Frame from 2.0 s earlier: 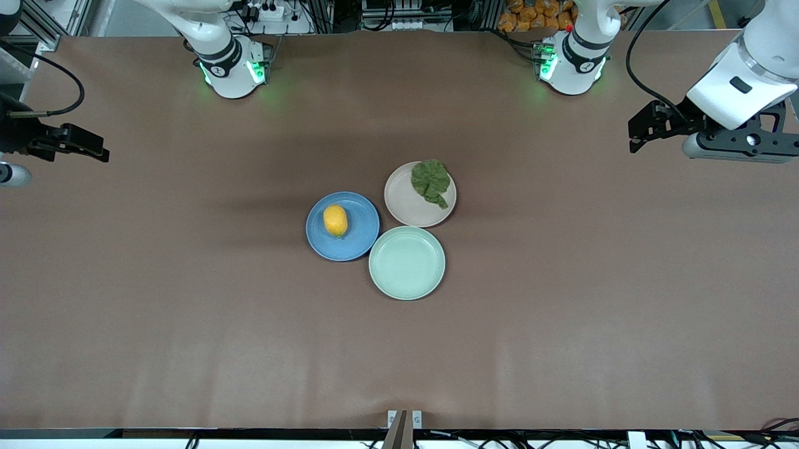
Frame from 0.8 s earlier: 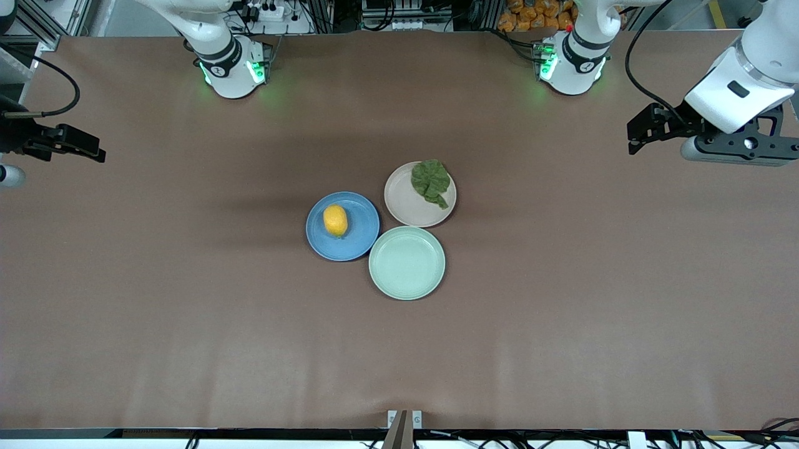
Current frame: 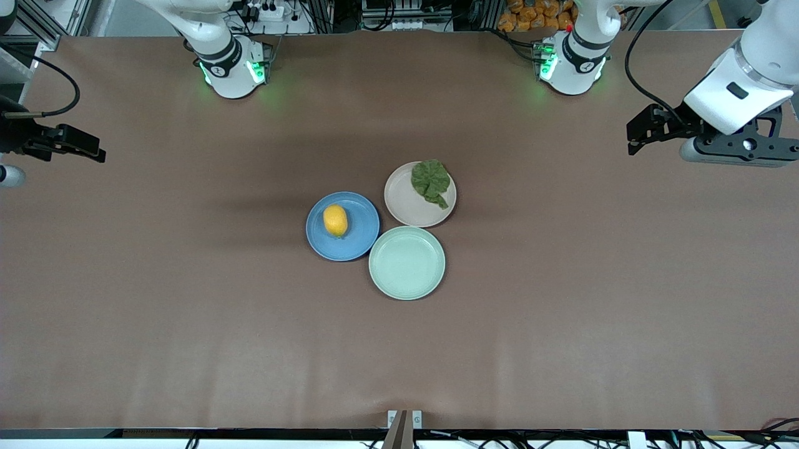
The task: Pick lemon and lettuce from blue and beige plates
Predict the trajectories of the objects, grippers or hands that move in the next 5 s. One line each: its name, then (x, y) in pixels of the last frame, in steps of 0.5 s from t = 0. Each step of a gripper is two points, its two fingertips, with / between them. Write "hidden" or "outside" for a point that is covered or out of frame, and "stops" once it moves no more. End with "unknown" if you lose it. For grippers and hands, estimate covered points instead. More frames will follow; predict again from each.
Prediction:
robot's left gripper: (632, 152)/(686, 156) (620, 155)/(674, 160) (620, 155)/(673, 161) (620, 155)/(673, 161) (619, 156)/(672, 161) (584, 167)/(634, 173) (526, 181)/(571, 184) (472, 185)/(512, 187) (431, 185)/(466, 186) (416, 185)/(448, 186) (416, 186)/(447, 187)
robot's right gripper: (54, 157)/(103, 158) (54, 157)/(103, 158) (54, 157)/(104, 158) (54, 157)/(104, 158) (55, 157)/(104, 158) (55, 157)/(104, 158) (55, 157)/(104, 158) (61, 159)/(110, 159) (97, 180)/(144, 176) (133, 198)/(176, 196) (186, 216)/(226, 217)

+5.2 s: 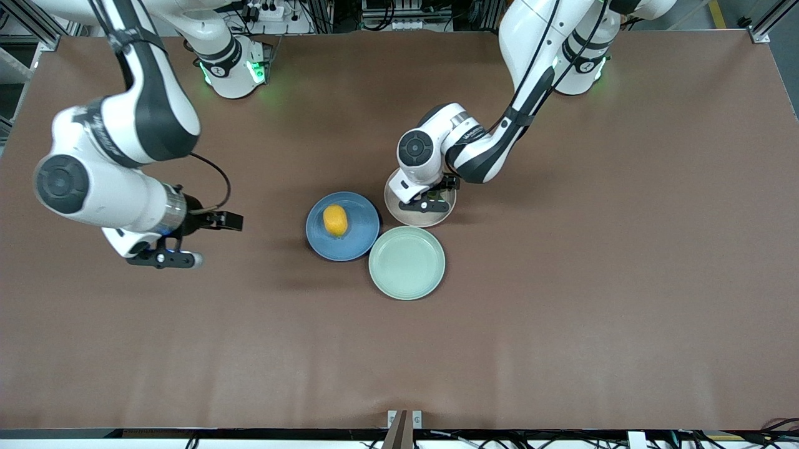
green lettuce leaf: (431, 182) (431, 182) (431, 182) (431, 182) (427, 185) (424, 193) (444, 214) (476, 241) (512, 259) hidden hidden
robot's left gripper: (416, 187)/(447, 188) (414, 185)/(444, 185) (421, 186)/(434, 185) (424, 187)/(425, 187) (414, 189)/(415, 189) (410, 193)/(411, 193) (424, 217)/(425, 216) (459, 244)/(460, 243) (503, 263)/(504, 263) (525, 266)/(526, 266) (547, 273)/(548, 273)
robot's right gripper: (200, 224)/(239, 226) (242, 233)/(278, 238) (268, 235)/(302, 243) (286, 241)/(319, 250) (298, 236)/(330, 244) (315, 224)/(346, 231) (316, 215)/(347, 222) (322, 213)/(352, 219) stops

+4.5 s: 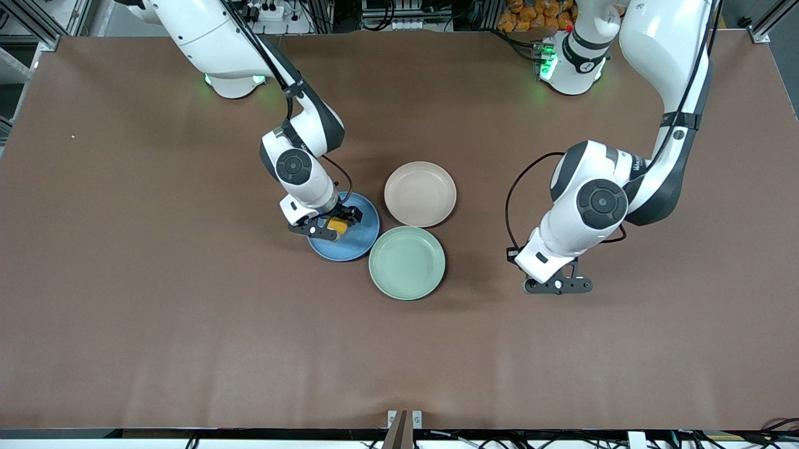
yellow lemon: (335, 221) (334, 223) (333, 225) (318, 231) (274, 243) (220, 243) (176, 233) (156, 229) (165, 234) (177, 237) (186, 236)
robot's left gripper: (524, 266)/(525, 266) (546, 272)/(547, 273) (553, 274)/(554, 274) (544, 276)/(563, 279) (571, 271)/(610, 272) (568, 232)/(606, 232) (576, 199)/(615, 199) (590, 203)/(634, 207) (605, 190)/(652, 195) (619, 171)/(670, 175) (631, 155)/(684, 159)
robot's right gripper: (324, 215)/(353, 221) (326, 217)/(352, 222) (330, 219)/(349, 223) (318, 224)/(338, 229) (265, 230)/(288, 234) (215, 233)/(239, 234) (168, 226)/(193, 225) (148, 217)/(174, 215) (158, 230)/(183, 228) (171, 234)/(194, 232) (180, 233)/(201, 231)

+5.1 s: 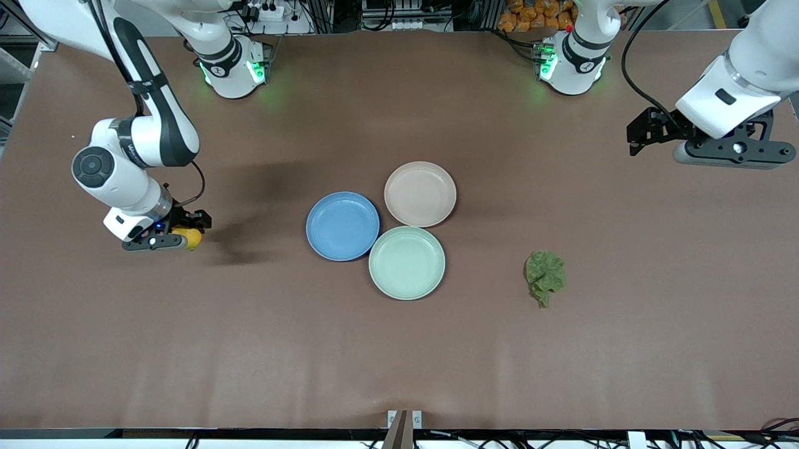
robot's right gripper: (181, 233)/(203, 231) (188, 236)/(209, 234) (196, 244)/(216, 242) (192, 245)/(211, 243) (188, 246)/(215, 243) (174, 243)/(206, 240) (164, 234)/(196, 233) (132, 228)/(169, 227) (98, 212)/(140, 210) (65, 187)/(111, 186) (40, 170)/(91, 169)

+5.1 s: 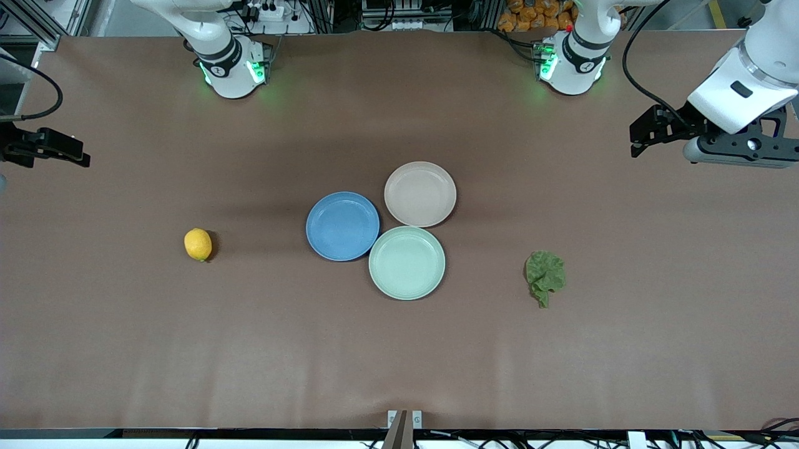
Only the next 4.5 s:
robot's right gripper: (37, 164)/(88, 163) (50, 173)/(102, 171) (50, 181)/(102, 179) stops

